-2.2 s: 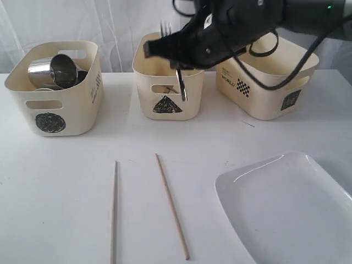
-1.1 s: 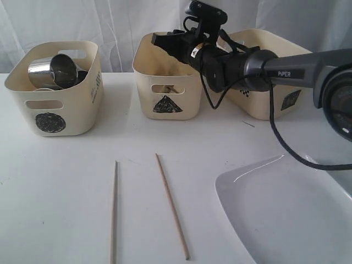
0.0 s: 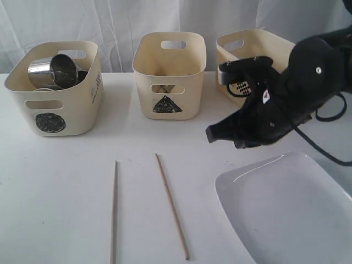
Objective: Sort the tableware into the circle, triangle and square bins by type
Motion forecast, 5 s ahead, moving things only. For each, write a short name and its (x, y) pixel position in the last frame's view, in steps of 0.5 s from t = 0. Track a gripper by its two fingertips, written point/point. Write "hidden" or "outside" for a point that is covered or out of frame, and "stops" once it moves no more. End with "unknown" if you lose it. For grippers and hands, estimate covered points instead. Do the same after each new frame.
wooden chopstick: (172, 206) (172, 206) (172, 206) (174, 205) (183, 199) (180, 197) (170, 177) (152, 69) (170, 24) (175, 11) (181, 36)
robot's right gripper: (239, 144)/(239, 144) (203, 189)/(205, 188) (156, 218)/(179, 203) (169, 223)/(187, 208) (187, 206)/(201, 192) (174, 208)/(182, 202) (176, 197)/(179, 195) (157, 70)/(160, 69) (167, 13)/(170, 13) (170, 8)/(173, 8) (172, 15)/(183, 15)

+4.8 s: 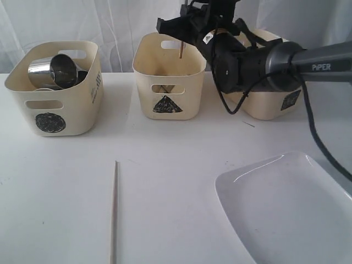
wooden chopstick: (185, 10) (175, 74) hidden hidden (173, 87) stops
wooden chopstick: (114, 215) (114, 215) (114, 215) (114, 215) (117, 214) (123, 213) (142, 193) (207, 94) (194, 35) (154, 31) (155, 66)
robot's right gripper: (181, 12)/(184, 13) (166, 19)/(184, 19) (170, 89)/(170, 89) (117, 218)/(117, 218) (112, 223)/(129, 210) (98, 229)/(117, 217) (145, 222)/(148, 218) (201, 80)/(204, 77) (179, 10)/(182, 8) (151, 17)/(155, 15) (142, 40)/(159, 32)

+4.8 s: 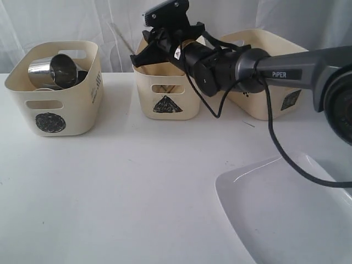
wooden chopstick: (139, 62) (179, 74) stops
robot's right gripper: (145, 38)/(156, 32) (156, 40)/(173, 32) (224, 101)/(225, 101) outside (301, 152)/(302, 152) (299, 157)/(299, 157) (277, 200)/(287, 210) (278, 139)/(289, 157) (341, 161)/outside outside outside

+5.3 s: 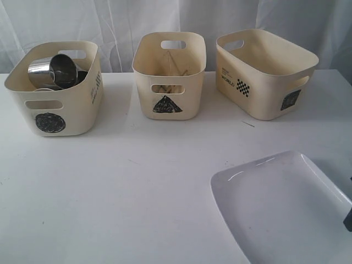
white square plate: (288, 213) (262, 204) (253, 190) (251, 163) (251, 132) (251, 102) (264, 71) (281, 41) (292, 19) (288, 35) (287, 47)
robot's right gripper: (349, 230)/outside (333, 236)/(337, 240) (312, 206)/(314, 209) (298, 189)/(298, 190) (296, 173)/(297, 174) (309, 127)/(310, 129) outside outside (343, 17)/(345, 17) (334, 24)/(336, 24) (313, 36)/(327, 36)

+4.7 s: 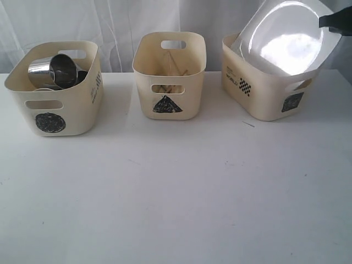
white square plate: (287, 43) (286, 49) (285, 56) stops
robot's right gripper: (330, 28)/(332, 27) (326, 4)/(339, 6) outside outside outside outside outside outside stops

